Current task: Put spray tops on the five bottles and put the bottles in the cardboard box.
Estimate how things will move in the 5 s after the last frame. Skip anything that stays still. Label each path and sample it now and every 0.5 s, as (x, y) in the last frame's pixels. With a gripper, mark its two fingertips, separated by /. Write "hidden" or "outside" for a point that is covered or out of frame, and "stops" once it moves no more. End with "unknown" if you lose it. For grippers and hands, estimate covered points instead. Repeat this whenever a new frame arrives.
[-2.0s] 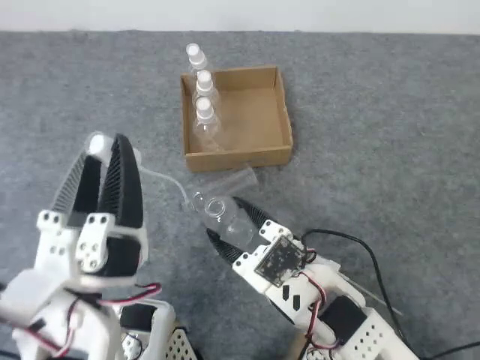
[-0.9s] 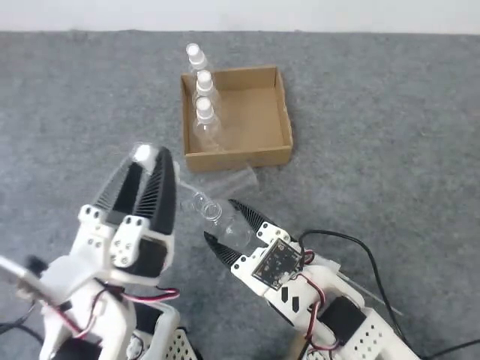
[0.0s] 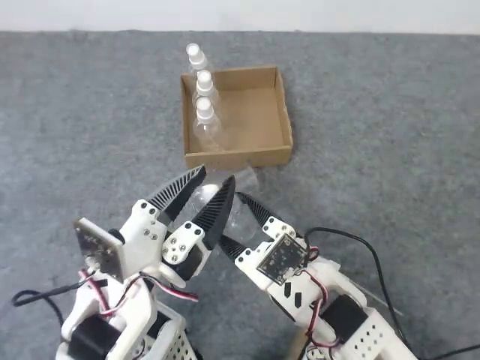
clear plastic bottle: (233, 220) (233, 220) (233, 219) (234, 217) (235, 212) (233, 210) (228, 211) (235, 223) (249, 205) (264, 168) (264, 135)
white spray top with tube: (217, 205) (221, 205) (220, 205) (225, 204) (235, 207) (238, 214) (234, 215) (235, 221) (252, 208) (269, 174) (267, 138)
left gripper: (204, 166)/(233, 175) (193, 163)/(211, 168) (168, 159)/(182, 160) (174, 163)/(185, 164) (210, 178)/(219, 181) (198, 180)/(206, 183) (148, 173)/(158, 175) (141, 185)/(149, 187) stops
right gripper: (210, 224)/(236, 192) (209, 223)/(235, 192) (209, 223)/(235, 192) (211, 222)/(238, 191) (214, 221)/(240, 190) (212, 223)/(238, 192) (210, 222)/(235, 193) (215, 230)/(241, 201) (228, 215)/(256, 185) (241, 174)/(276, 149) (242, 140)/(279, 118)

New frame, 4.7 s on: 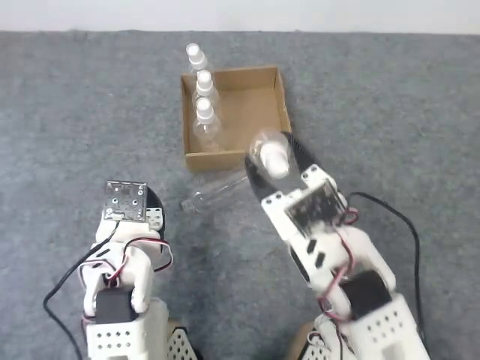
clear plastic bottle: (269, 151) (260, 125) (254, 103) (254, 89) (256, 83) (258, 88) (260, 90) stops
white spray top with tube: (274, 157) (262, 125) (253, 95) (251, 72) (255, 67) (256, 70) hidden (263, 72) stops
right gripper: (246, 155)/(283, 132) (240, 131)/(276, 109) (237, 109)/(271, 91) (238, 91)/(271, 80) (241, 83)/(274, 75) (241, 89)/(275, 79) (243, 94)/(285, 79) (245, 95)/(294, 77) (255, 111)/(300, 94) (268, 142)/(309, 125) (283, 188)/(321, 171)

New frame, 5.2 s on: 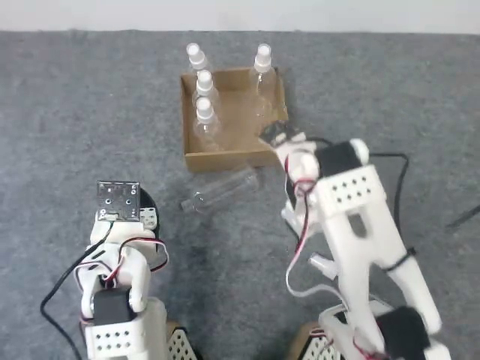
white spray top with tube: (347, 280) (347, 280) (347, 280) (347, 280) hidden (253, 235) (228, 223) (225, 228) (230, 228) stops
left gripper: (133, 187)/(141, 187) (133, 187)/(141, 187) (133, 187)/(141, 187) (133, 187)/(141, 187) (132, 187)/(141, 187) (131, 187)/(139, 187) (131, 187)/(139, 187) (131, 187)/(139, 187) (131, 187)/(139, 187) (119, 187)/(128, 187) (103, 188)/(112, 187)
right gripper: (289, 206)/(326, 189) (297, 250)/(328, 231) (309, 264)/(329, 247) (313, 265)/(325, 251) (282, 236)/(296, 225) (244, 213)/(259, 211) (228, 197)/(244, 202) (232, 202)/(247, 211) (236, 207)/(258, 217) (233, 216)/(264, 211) (235, 222)/(256, 201)

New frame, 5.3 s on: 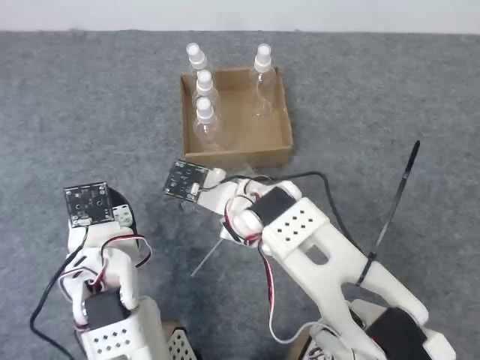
clear plastic bottle: (222, 190) (222, 190) (221, 191) (222, 190) (223, 189) hidden (304, 200) (309, 206) hidden hidden hidden
right gripper: (236, 225)/(246, 192) (222, 213)/(224, 178) (222, 207)/(218, 177) (224, 204)/(220, 177) (232, 202)/(234, 175) (267, 202)/(282, 178) (294, 212)/(313, 190) (299, 218)/(319, 197) stops

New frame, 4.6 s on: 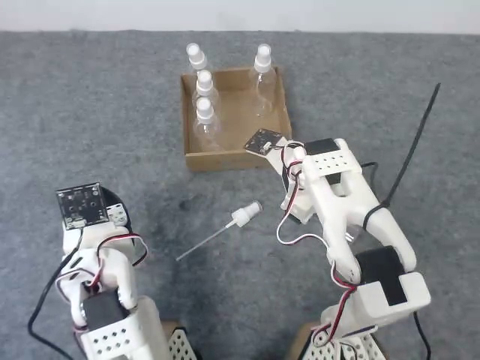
clear plastic bottle: hidden hidden hidden (315, 195) (328, 204) (341, 207) (354, 199) (367, 191) (374, 186) stops
left gripper: (93, 188)/(102, 187) (93, 188)/(102, 187) (93, 188)/(102, 187) (93, 188)/(102, 187) (93, 188)/(102, 187) (106, 188)/(117, 188) (140, 186)/(153, 192) (173, 185)/(190, 195) (201, 187)/(219, 201) (218, 194)/(235, 211) (236, 201)/(252, 221)
right gripper: (297, 218)/(318, 196) (299, 217)/(321, 195) (302, 215)/(324, 194) (304, 209)/(329, 187) (311, 212)/(341, 195) (320, 208)/(355, 197) (333, 193)/(370, 190) (346, 178)/(386, 182) (354, 169)/(395, 178) stops

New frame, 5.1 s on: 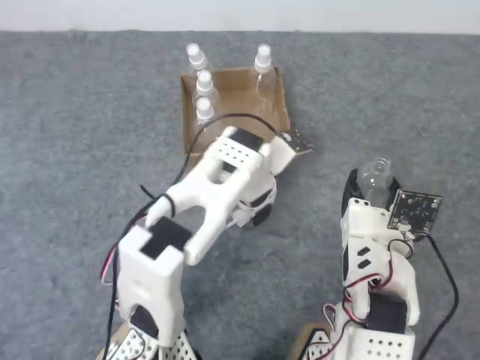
clear plastic bottle: (374, 186) (374, 186) (374, 186) (365, 186) (343, 185) (312, 189) (288, 193) (262, 205) (248, 216) stops
white spray top with tube: (227, 227) (227, 221) (229, 210) (229, 206) hidden hidden (205, 153) (192, 166) (198, 170) (197, 168) (201, 168)
left gripper: (239, 202)/(255, 223) (246, 197)/(257, 211) (250, 182)/(262, 194) (253, 172)/(266, 185) (251, 166)/(267, 179) (235, 140)/(256, 151) (203, 124)/(228, 133) (177, 138)/(202, 146) (181, 141)/(205, 148) (178, 139)/(203, 146) (183, 139)/(207, 146)
right gripper: (354, 169)/(395, 178) (354, 169)/(395, 178) (354, 169)/(395, 177) (344, 171)/(385, 176) (320, 173)/(360, 172) (288, 182)/(326, 173) (265, 188)/(299, 173) (239, 202)/(269, 180) (222, 216)/(249, 190) (219, 218)/(245, 192) (219, 218)/(245, 192)

